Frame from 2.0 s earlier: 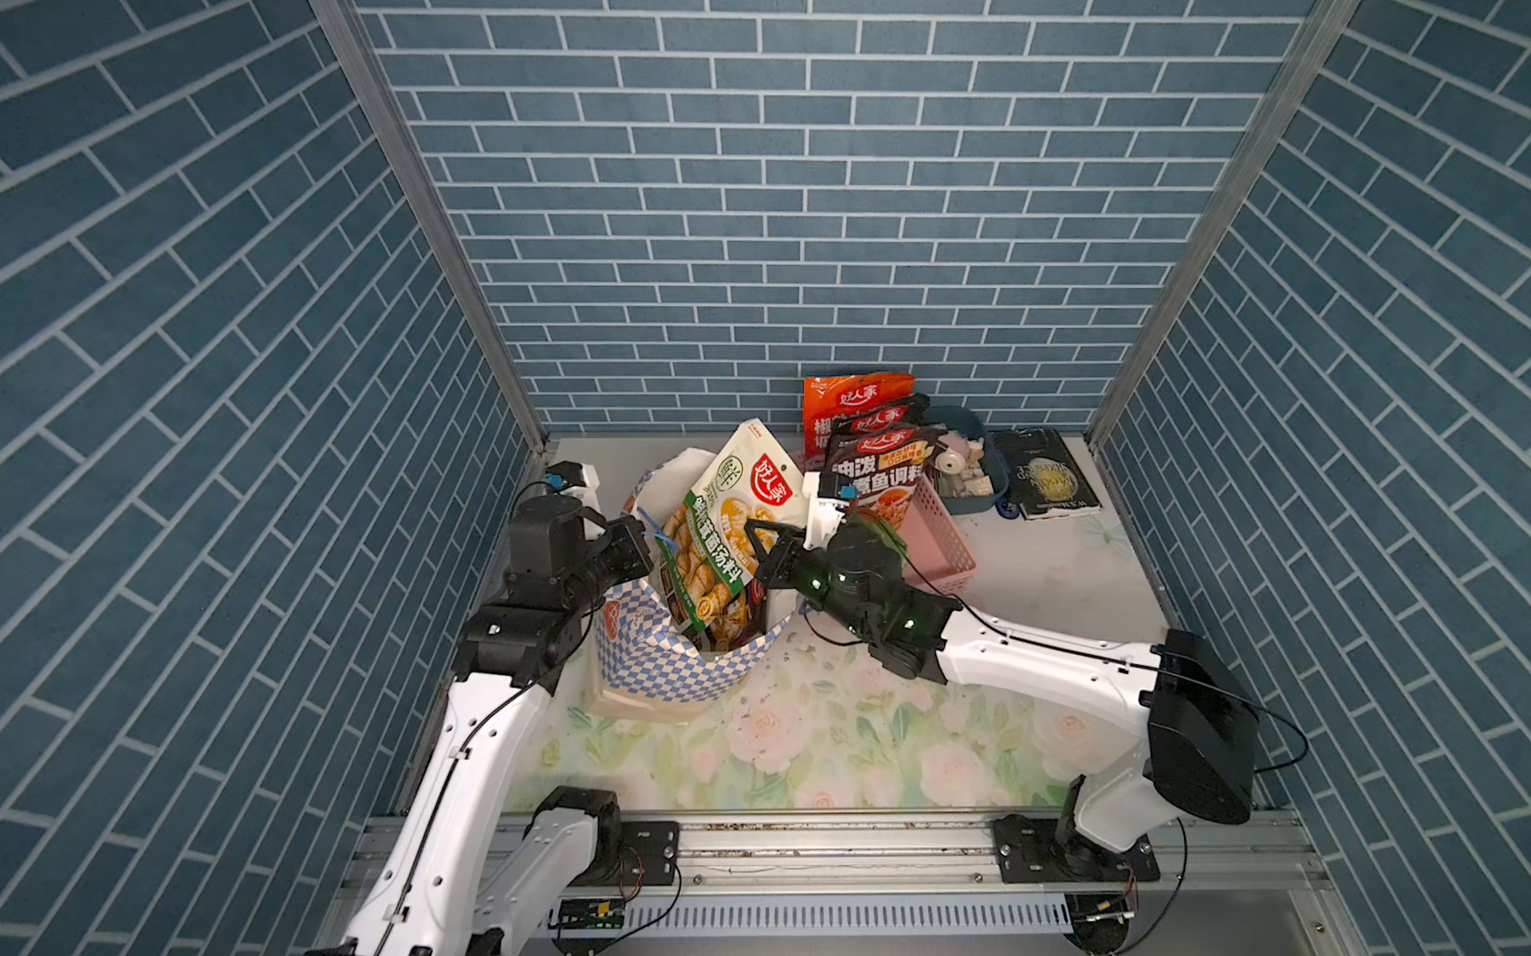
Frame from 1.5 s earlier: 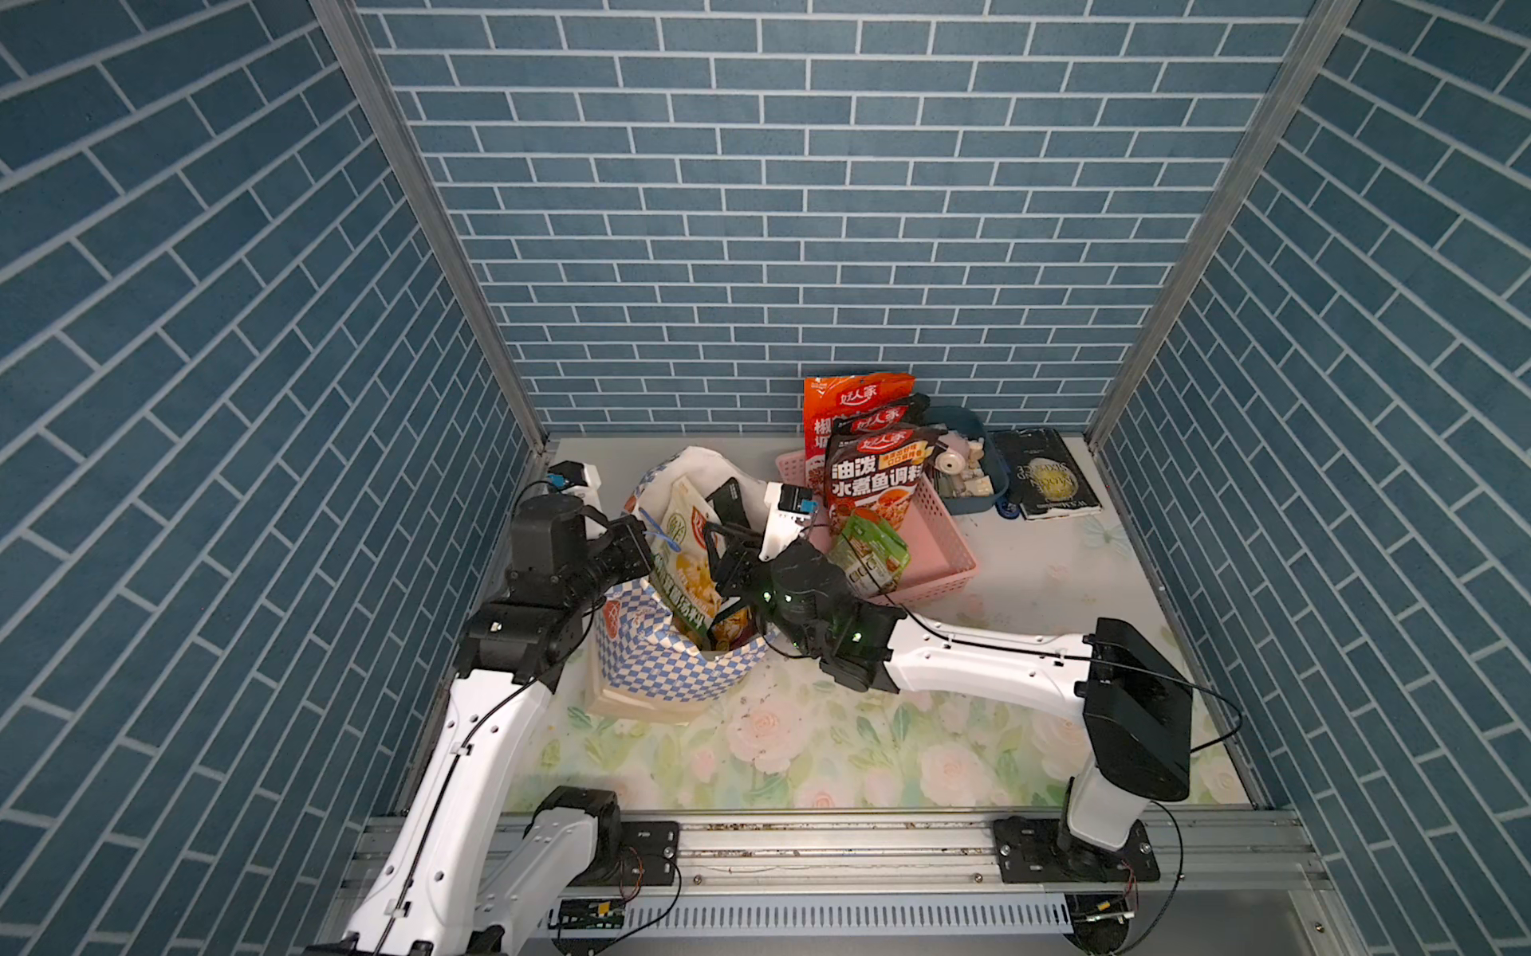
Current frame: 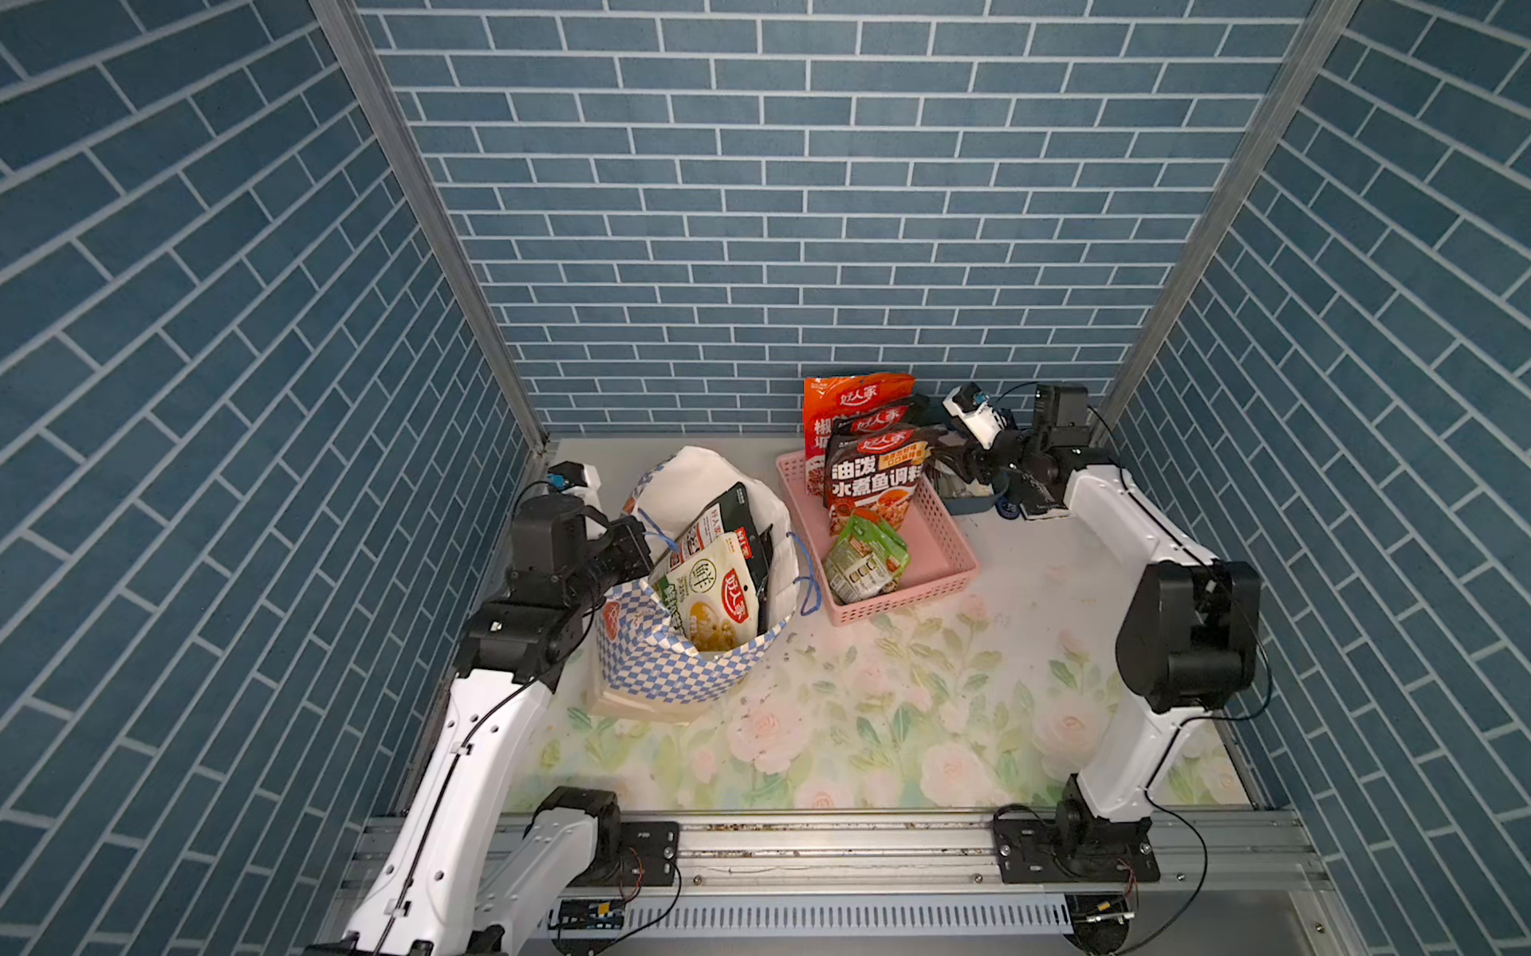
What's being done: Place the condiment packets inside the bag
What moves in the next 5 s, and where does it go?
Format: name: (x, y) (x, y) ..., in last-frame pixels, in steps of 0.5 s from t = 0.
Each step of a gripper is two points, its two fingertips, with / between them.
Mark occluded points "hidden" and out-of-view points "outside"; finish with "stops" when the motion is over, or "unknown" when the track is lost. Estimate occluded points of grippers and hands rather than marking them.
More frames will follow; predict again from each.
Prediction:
dark brown packet: (878, 478) (873, 483) (856, 488) (883, 492) (890, 445) (787, 471) (739, 479) (965, 429) (974, 385) (860, 387) (752, 426)
robot's right gripper: (931, 452)/(951, 424) (911, 478)/(921, 452) (888, 489)/(890, 478) (918, 476)/(918, 475) (938, 401)/(940, 400) (817, 414)/(819, 414) (751, 431)/(752, 432) (971, 394)/(973, 395) (982, 411)/(984, 412) (816, 410)/(816, 411) (721, 438)/(722, 438)

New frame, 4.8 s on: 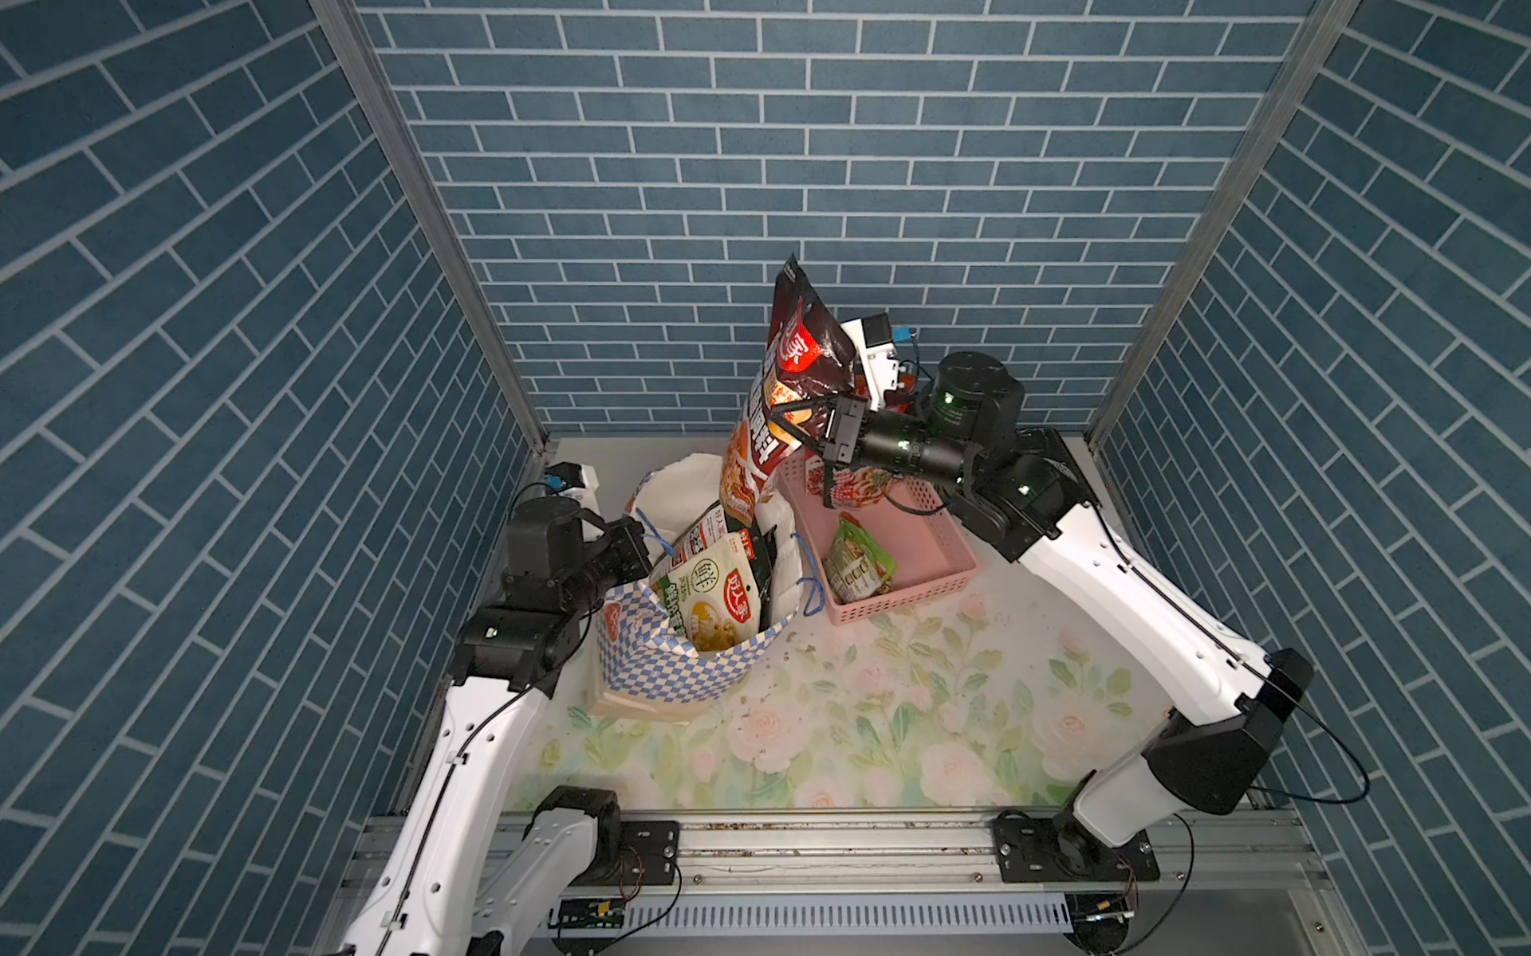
dark brown packet: (785, 394) (703, 473) (698, 509) (683, 516) (675, 521) (674, 530) (676, 541) (673, 544) (655, 542) (668, 555) (680, 563)
robot's left gripper: (640, 527)/(641, 527) (639, 527)/(641, 527) (638, 527)/(640, 527) (637, 532)/(639, 531) (623, 535)/(624, 534) stops
robot's right gripper: (769, 413)/(770, 414) (687, 474)/(688, 474) (669, 504)/(670, 504) (656, 512)/(656, 511) (647, 513)/(648, 512) (651, 535)/(658, 529) (673, 535)/(698, 516) (677, 525)/(678, 524) (647, 527)/(672, 513) (650, 568)/(690, 536) (651, 579)/(677, 561)

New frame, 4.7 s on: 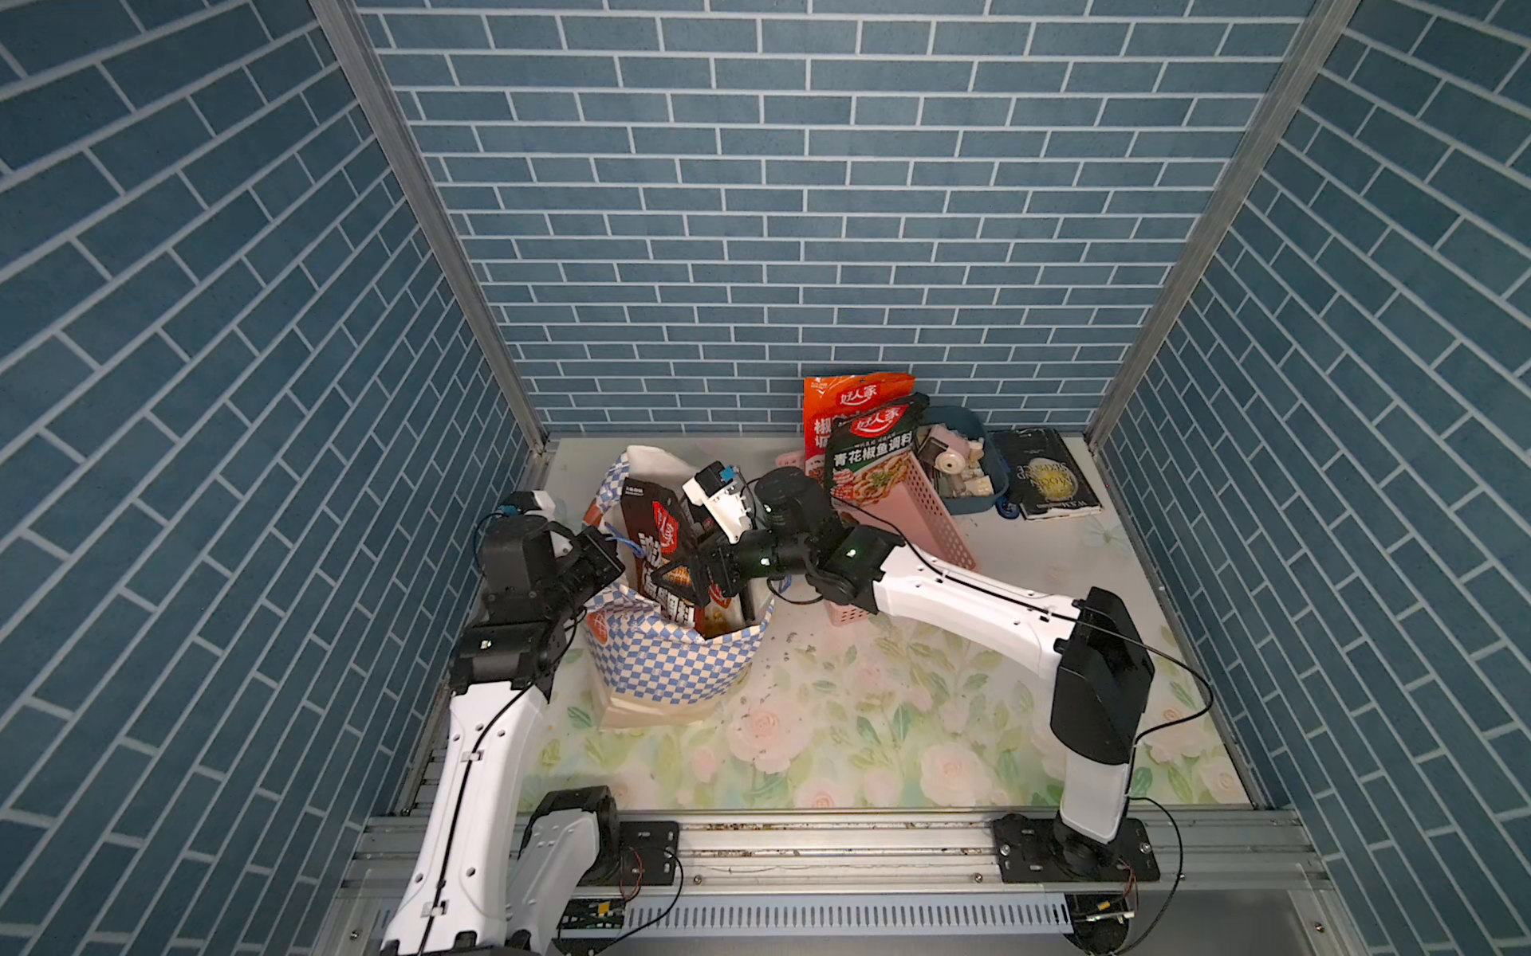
dark brown packet: (677, 562) (682, 564) (687, 566) (710, 570) (736, 581) (735, 587) (713, 589) (689, 594) (686, 595) (694, 597) (698, 597)
robot's right gripper: (653, 576)/(691, 547) (665, 590)/(693, 575) (704, 593)/(718, 583) (746, 652)/(777, 619) (789, 686)/(824, 647) (826, 700)/(870, 657) (820, 702)/(856, 651) (762, 539)/(801, 505) (678, 550)/(709, 525) (676, 546)/(705, 524) (688, 544)/(689, 544)

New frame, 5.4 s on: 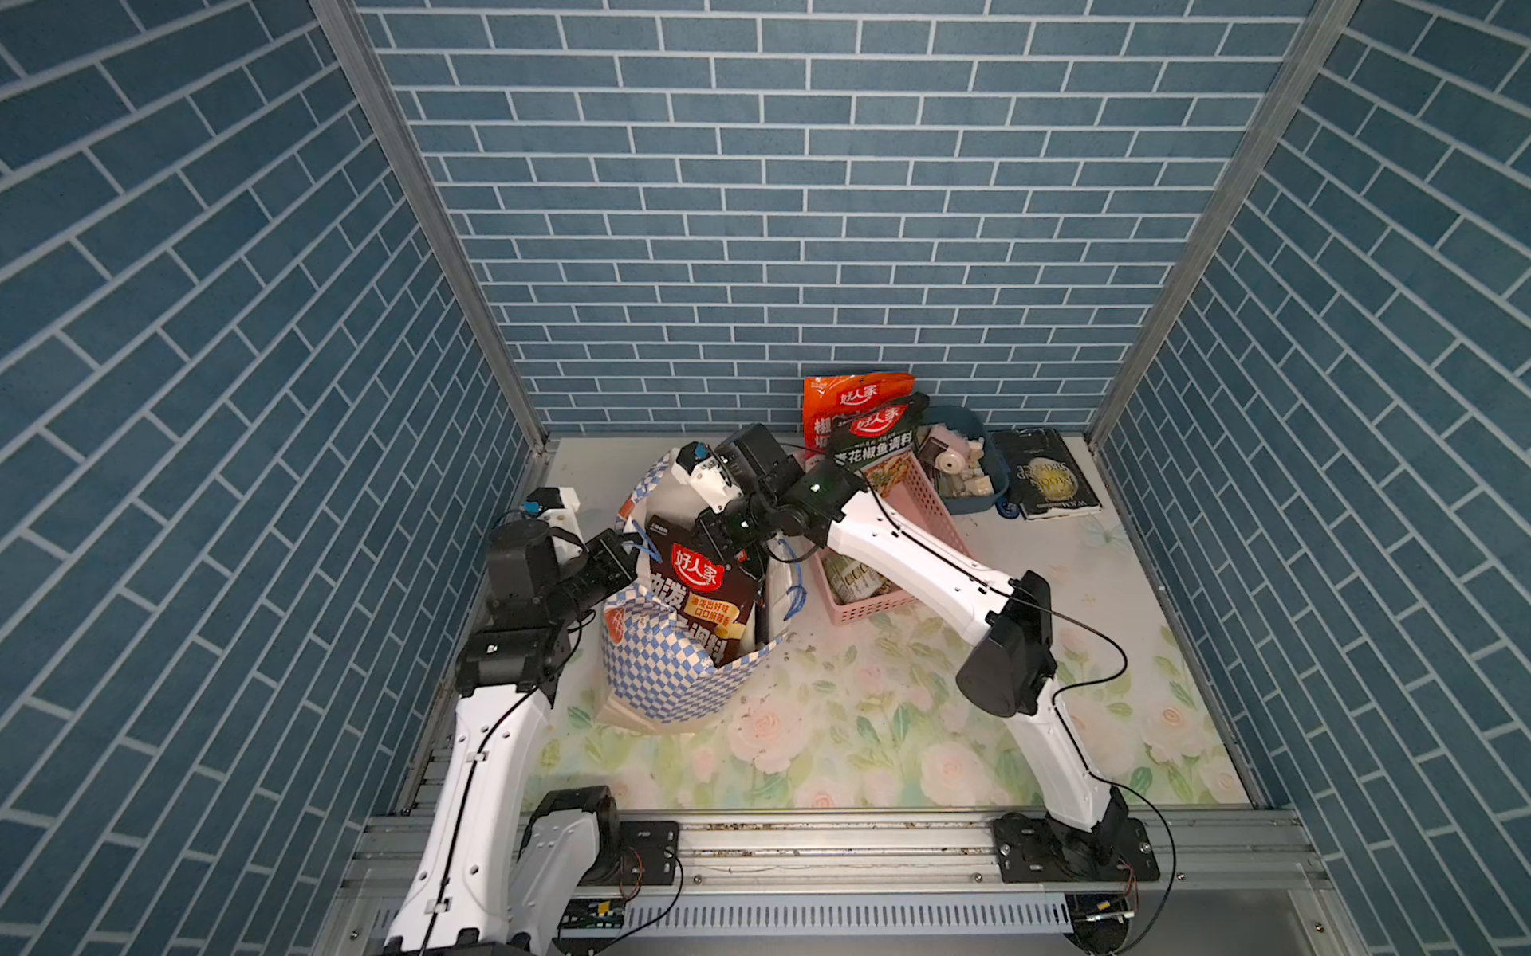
dark green packet: (873, 454) (873, 454) (873, 454) (873, 454) (873, 454) (870, 454) (867, 458) (872, 463) (876, 415) (781, 434) (689, 485)
robot's right gripper: (688, 541)/(690, 540) (707, 510)/(709, 510) (674, 516)/(696, 516) (745, 462)/(787, 458) (887, 415)/(931, 435) (865, 385)/(898, 417) (868, 410)/(890, 435) (884, 438)/(885, 439) (897, 376)/(898, 377) (791, 337)/(792, 337) (700, 414)/(699, 413)

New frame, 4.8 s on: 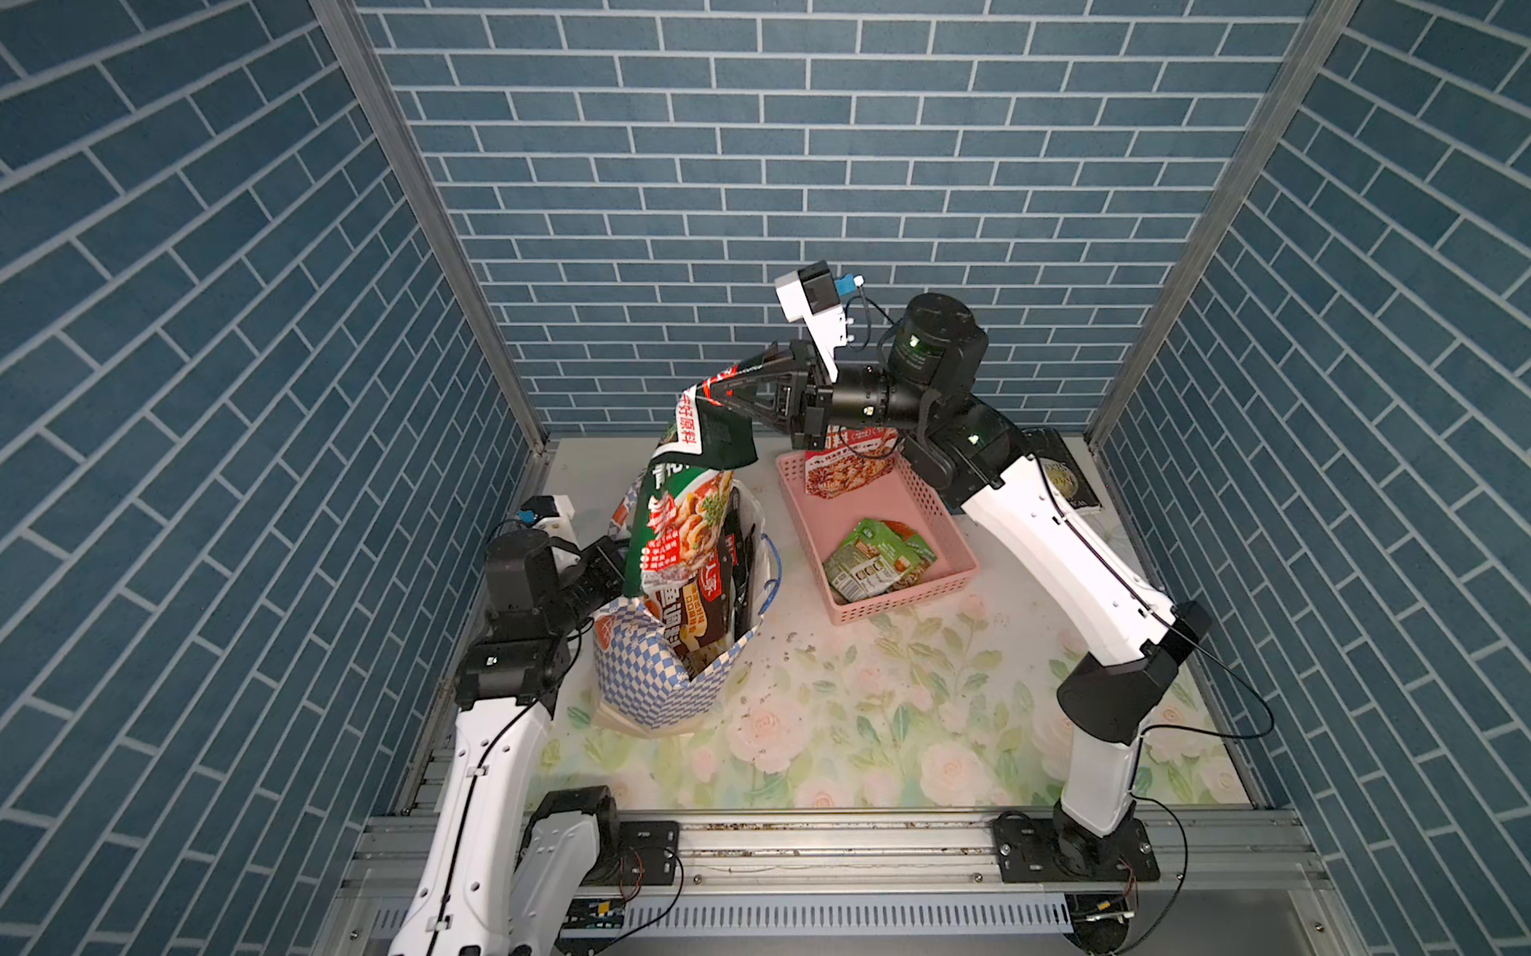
blue checkered bag: (677, 593) (677, 593) (677, 593) (677, 593) (683, 593) (696, 594) (710, 595) stops
dark brown packet: (689, 588) (689, 588) (689, 590) (690, 592) (697, 590) (712, 584) (727, 577) (730, 576) stops
dark green packet: (687, 485) (694, 485) (691, 535) (699, 540) (709, 552) (723, 575) (736, 598) (739, 602) (737, 602) (743, 600) (749, 597)
orange packet: (854, 433) (854, 433) (854, 433) (854, 433) (854, 433) (854, 433) (854, 433) (852, 433) (854, 436) (870, 396) (873, 364)
robot's left gripper: (633, 544)/(635, 543) (633, 544)/(635, 543) (633, 545)/(634, 544) (633, 545)/(634, 544) (631, 545)/(632, 544) (636, 540)/(637, 539) (684, 544)/(685, 543) stops
robot's right gripper: (713, 388)/(713, 387) (685, 444)/(685, 443) (679, 479)/(678, 478) (680, 493)/(680, 492) (704, 520)/(706, 510) (778, 451)/(809, 442) (861, 382)/(904, 404) (861, 346)/(885, 387) (872, 381)/(880, 396) (897, 384)/(898, 386) (882, 280)/(883, 281)

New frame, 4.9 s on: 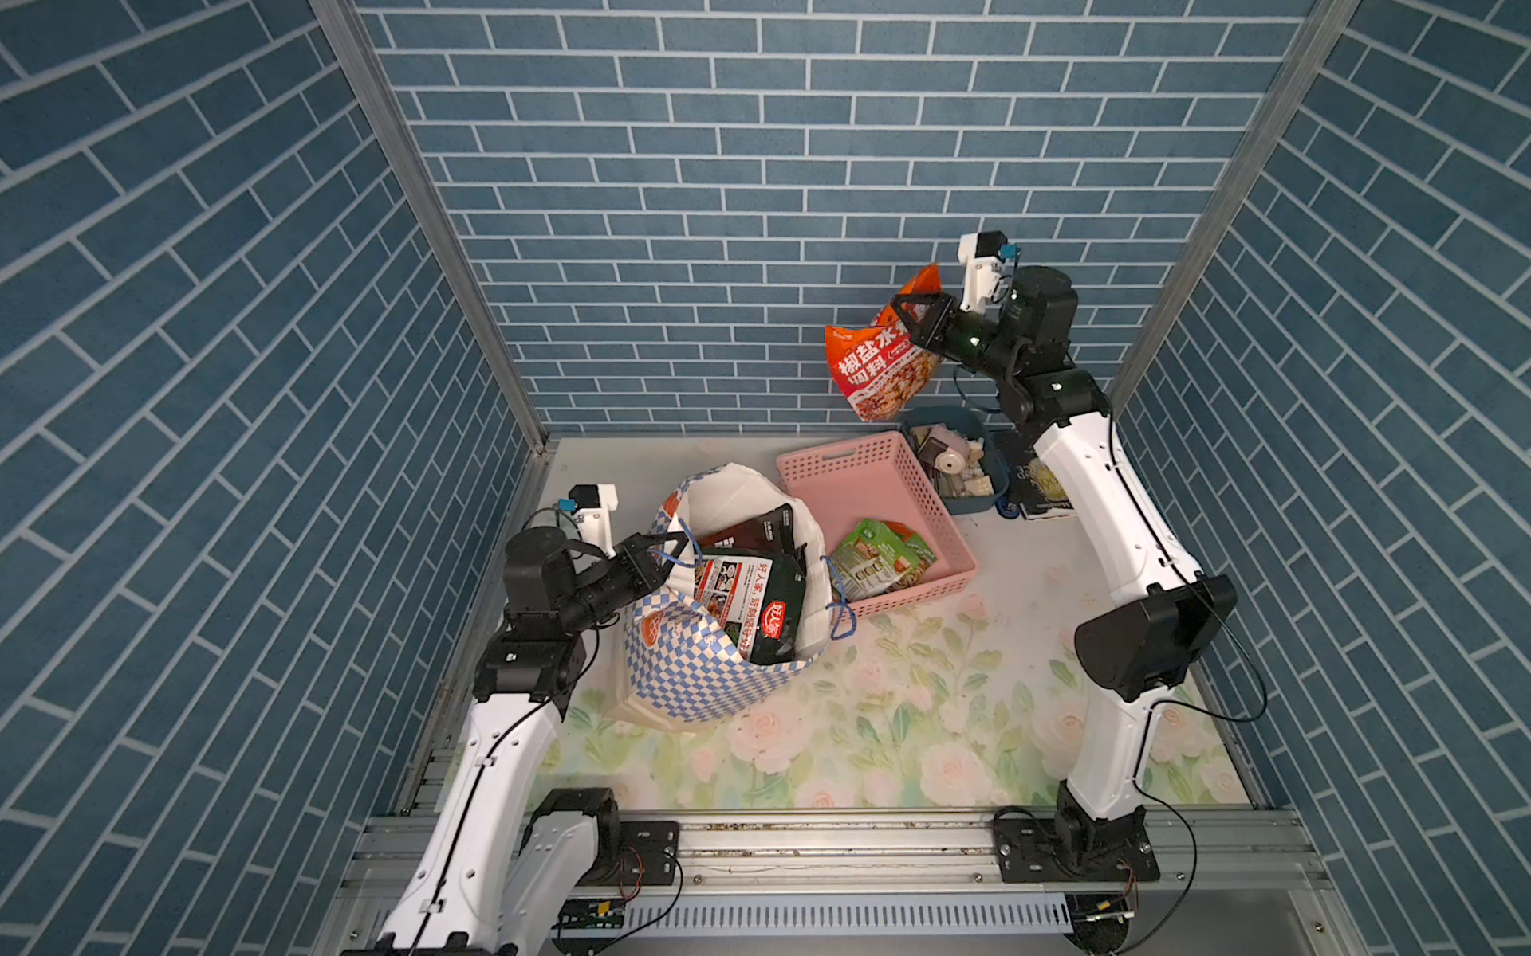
dark green packet: (749, 597) (750, 597) (751, 597) (751, 597) (751, 597) (751, 597) (746, 599) (740, 600) (731, 600) (721, 600) (716, 600)
orange packet: (885, 354) (825, 403) (766, 451) (732, 489) (746, 516) (758, 557) (731, 553) (713, 546) (691, 541) (678, 550) (685, 567)
robot's left gripper: (685, 537)/(686, 536) (686, 537)/(687, 536) (686, 537)/(687, 537) (686, 541)/(687, 540) (686, 541)/(686, 540) (686, 540)/(686, 539) (675, 541)/(676, 540) (665, 545)/(666, 544) (637, 544)/(639, 543) (619, 539)/(629, 532) (599, 531)/(625, 515)
robot's right gripper: (890, 300)/(891, 301) (801, 324)/(801, 323) (776, 386)/(776, 385) (753, 464)/(752, 463) (775, 496)/(774, 495) (767, 530)/(766, 528) (741, 527)/(741, 526) (725, 463)/(724, 462) (710, 512)/(709, 512) (692, 535)/(689, 533) (718, 513)/(726, 505)

